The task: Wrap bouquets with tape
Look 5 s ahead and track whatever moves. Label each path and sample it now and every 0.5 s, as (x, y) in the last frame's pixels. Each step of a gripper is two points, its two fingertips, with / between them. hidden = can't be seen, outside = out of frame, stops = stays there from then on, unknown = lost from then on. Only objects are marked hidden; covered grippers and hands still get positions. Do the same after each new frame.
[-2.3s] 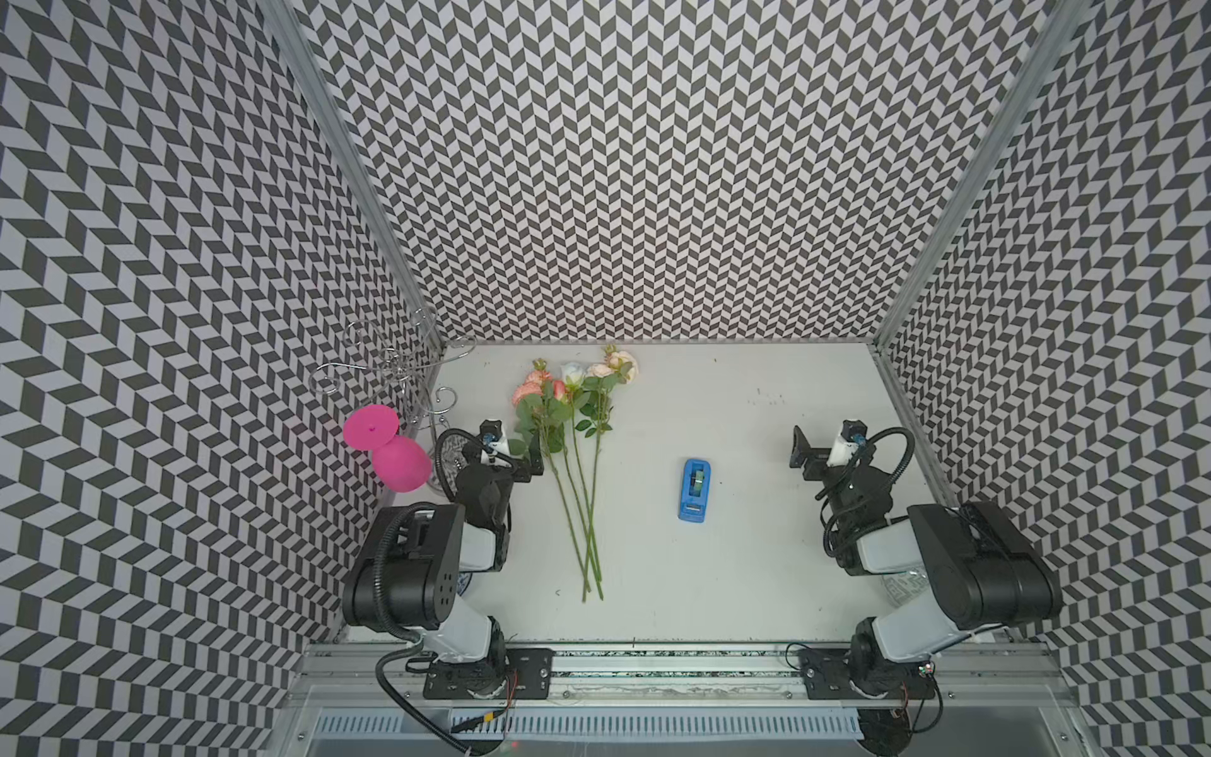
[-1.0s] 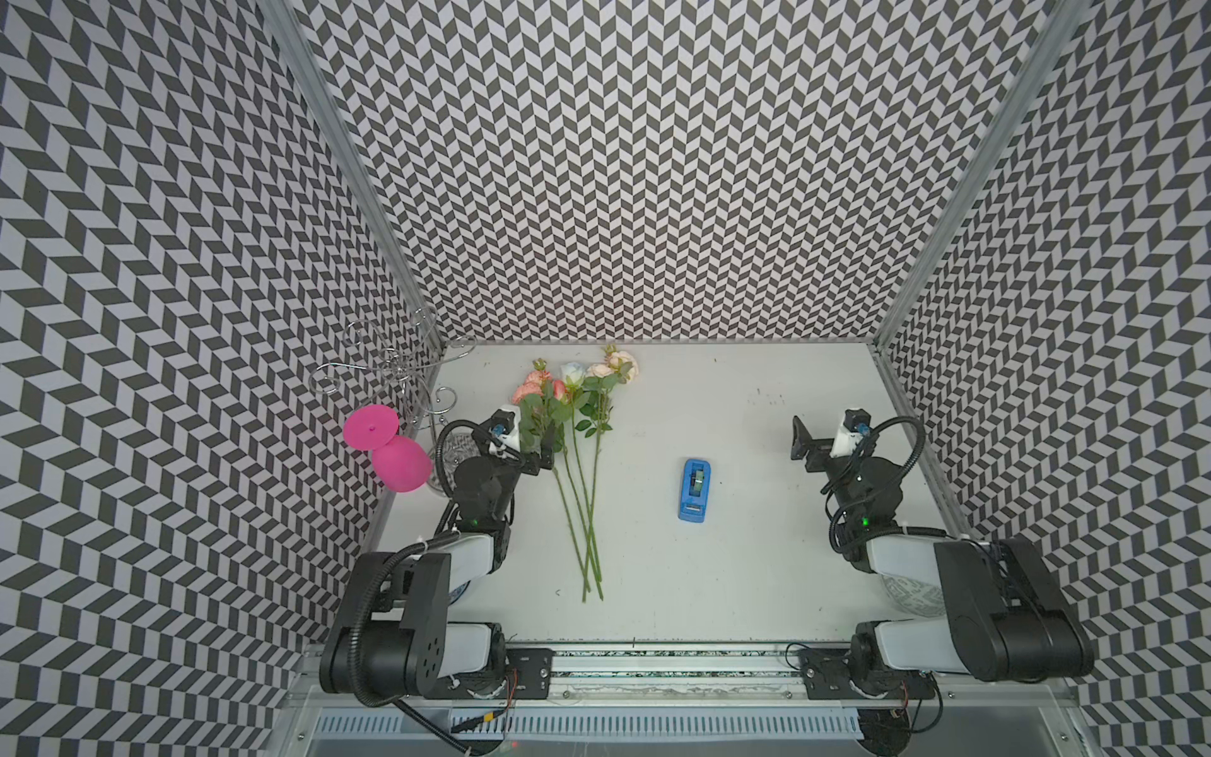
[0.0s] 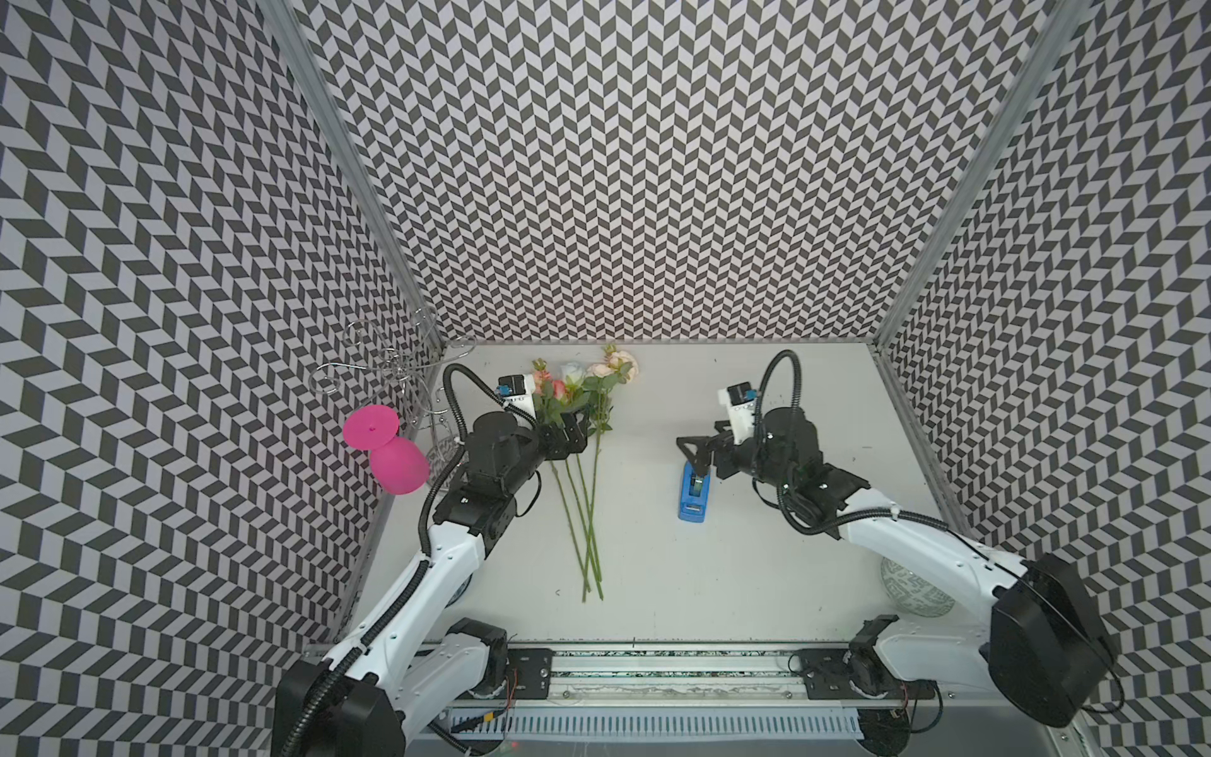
bouquet of artificial flowers: (575, 439) (575, 439) (574, 437) (573, 435) (588, 443) (603, 451) (610, 465) (610, 483) (611, 502) (617, 519) (613, 509)
left gripper: (588, 433)/(573, 414) (588, 454)/(575, 435) (576, 457)/(564, 437) (564, 460)/(552, 439) (573, 458)/(562, 437) (583, 455)/(571, 436) (591, 450)/(579, 433) (599, 443)/(585, 429) (606, 437)/(591, 425) (607, 428)/(594, 420) (611, 426)/(598, 418)
right gripper: (675, 441)/(694, 437) (577, 498)/(598, 484) (564, 494)/(582, 483) (551, 490)/(566, 481) (582, 492)/(595, 483) (614, 493)/(624, 485) (632, 503)/(641, 495) (641, 518)/(650, 510) (651, 533)/(659, 525) (672, 551)/(679, 543) (672, 534)/(679, 526)

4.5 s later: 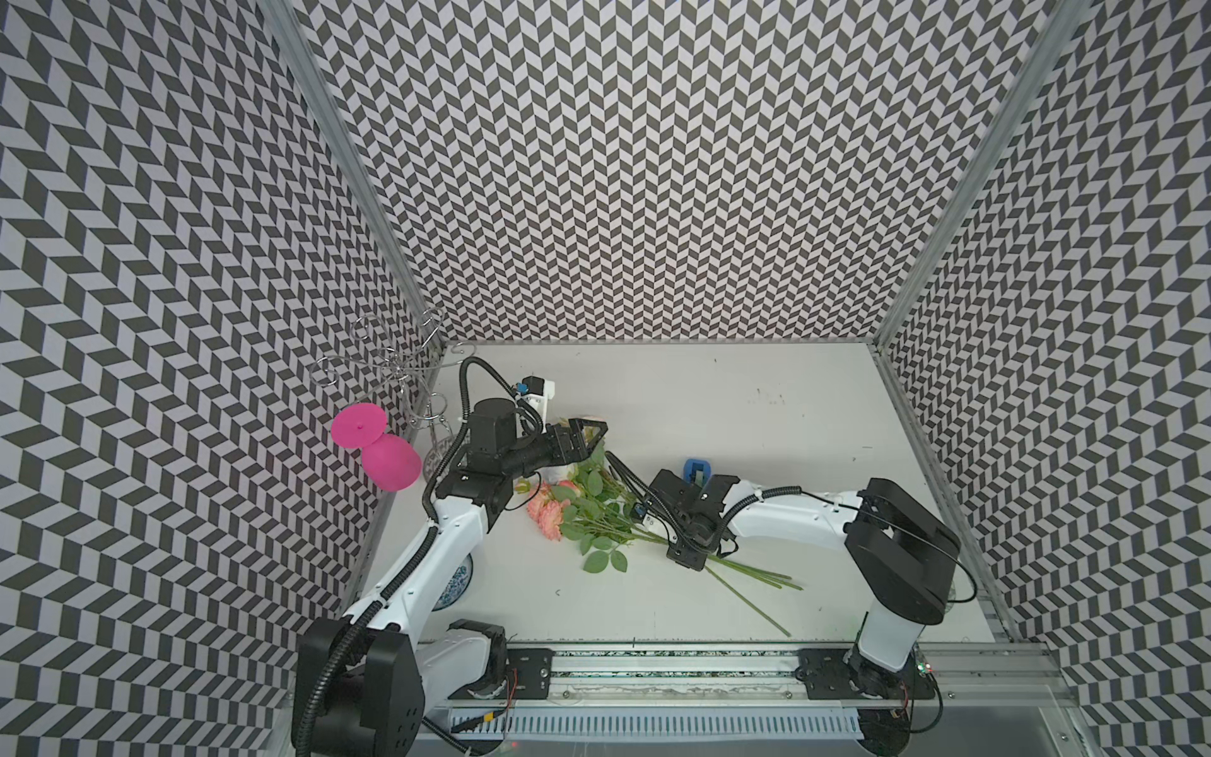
left gripper: (607, 428)/(594, 420) (611, 426)/(598, 418) (615, 426)/(602, 418) (621, 423)/(609, 416) (634, 435)/(624, 428) (658, 469)/(650, 461) (679, 498)/(674, 490) (689, 508)/(684, 501) (695, 515)/(691, 508) stops
right gripper: (672, 551)/(679, 543) (672, 534)/(679, 526) (670, 541)/(679, 532) (664, 519)/(676, 513) (668, 505)/(679, 500) (686, 503)/(693, 497) (700, 501)/(704, 494) stops

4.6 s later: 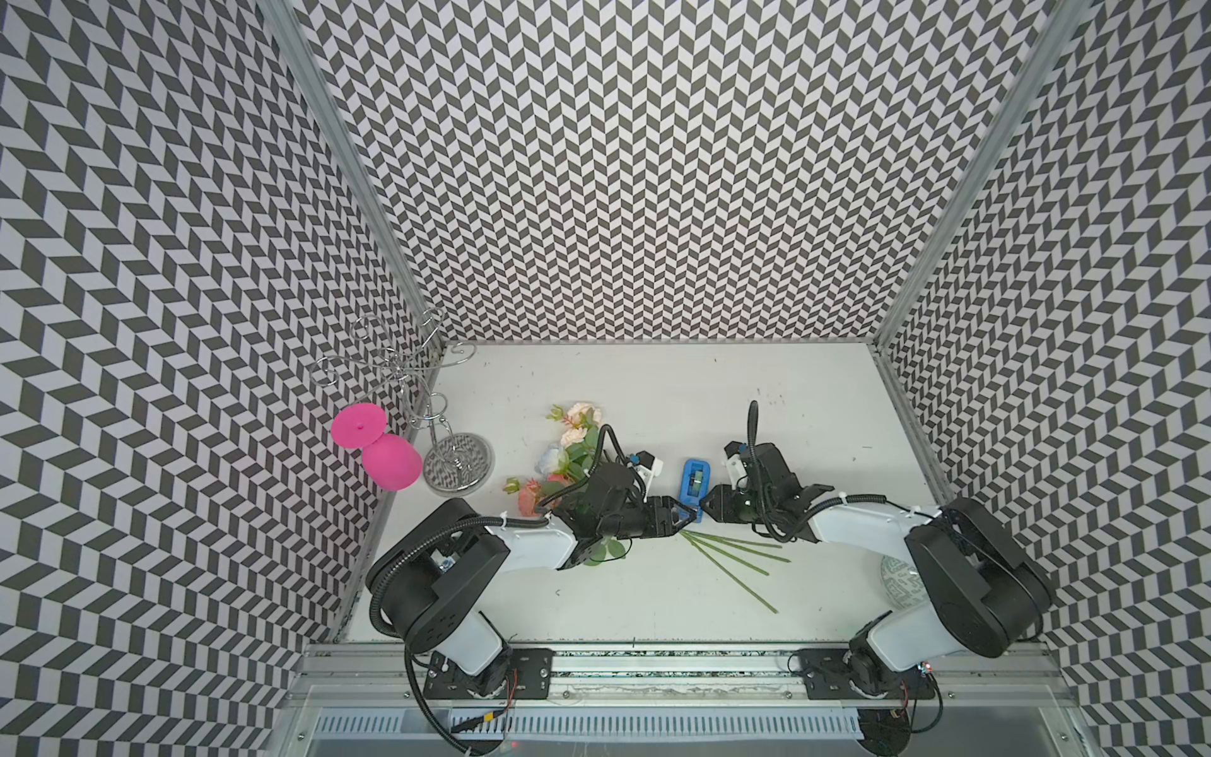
left gripper: (696, 517)/(693, 509) (694, 516)/(690, 509) (692, 515)/(688, 509) (688, 517)/(684, 512) (681, 524)/(677, 518) (674, 530)/(670, 524) (672, 536)/(666, 526) (674, 539)/(668, 530) (678, 534)/(672, 526) (674, 528)/(669, 520) (666, 521)/(661, 514)
right gripper: (700, 505)/(704, 498) (696, 505)/(701, 497) (693, 504)/(698, 496) (688, 502)/(694, 495) (683, 500)/(689, 493) (677, 498)/(683, 490) (677, 498)/(683, 490) (677, 498)/(683, 490) (683, 479)/(691, 471) (683, 488)/(693, 479) (679, 515)/(690, 506)

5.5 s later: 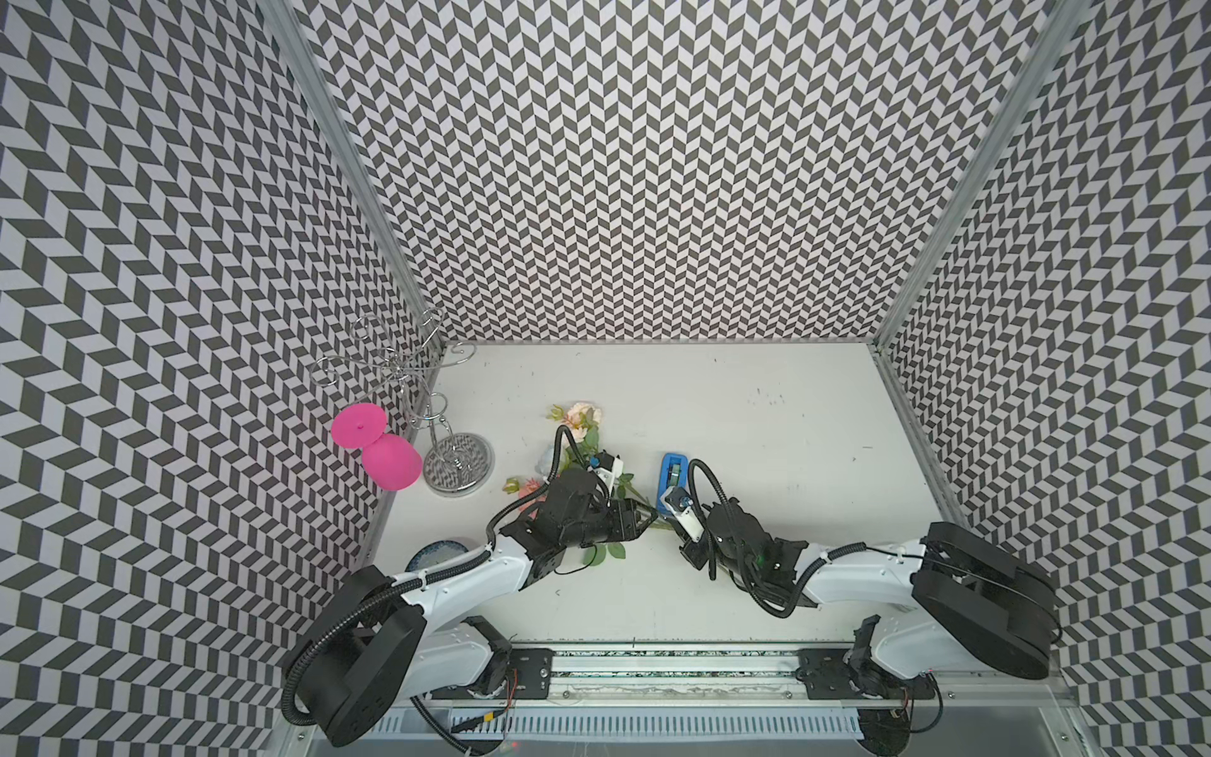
bouquet of artificial flowers: (611, 505) (611, 505) (611, 505) (611, 505) (611, 505) (611, 502) (611, 502) (625, 487) stops
right gripper: (675, 543)/(687, 532) (672, 543)/(683, 532) (670, 543)/(681, 532) (687, 492)/(702, 486) (677, 511)/(689, 503) (666, 532)/(677, 524) stops

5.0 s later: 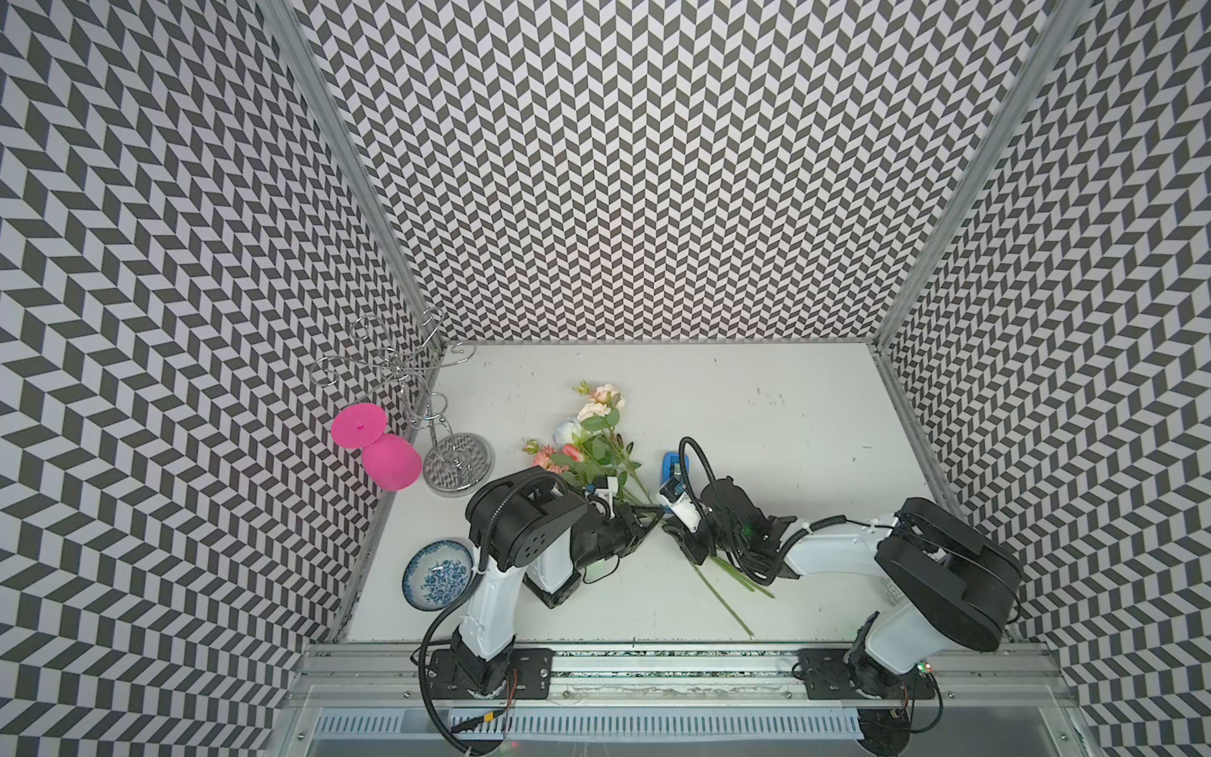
bouquet of artificial flowers: (623, 484) (628, 479) (631, 480) (630, 475) (626, 466) (623, 458) (623, 458) (623, 457) (623, 456) (609, 467) (601, 471)
blue tape dispenser: (675, 483) (675, 483) (675, 483) (672, 476) (667, 465) (662, 456) stops
left gripper: (668, 513)/(662, 505) (670, 507)/(664, 502) (670, 507)/(664, 502) (670, 501)/(664, 494) (671, 491)/(663, 483) (669, 483)/(660, 472) (656, 483)/(647, 469) (642, 467)/(631, 456) (632, 472)/(620, 463) (623, 474)/(610, 466) (620, 462)/(607, 454)
right gripper: (662, 526)/(674, 519) (670, 526)/(681, 519) (677, 518)/(687, 509) (675, 506)/(684, 497) (668, 491)/(677, 483) (660, 484)/(670, 476) (648, 511)/(660, 501) (645, 517)/(659, 507) (633, 517)/(648, 507) (631, 521)/(644, 511) (640, 516)/(652, 506)

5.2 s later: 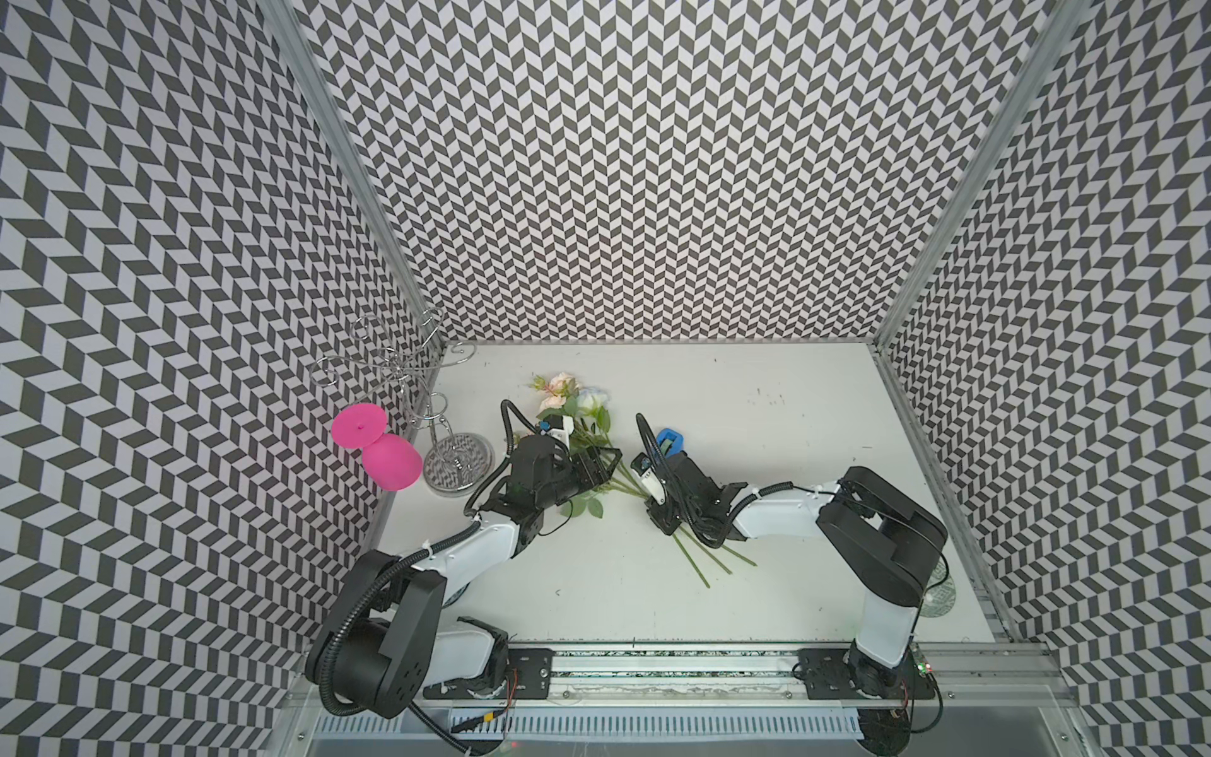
left gripper: (623, 454)/(611, 447) (641, 447)/(630, 439) (645, 462)/(638, 454) (651, 466)/(644, 458) stops
right gripper: (645, 507)/(657, 498) (662, 490)/(675, 483) (660, 484)/(672, 477) (662, 477)/(672, 470) (662, 464)/(671, 456) stops

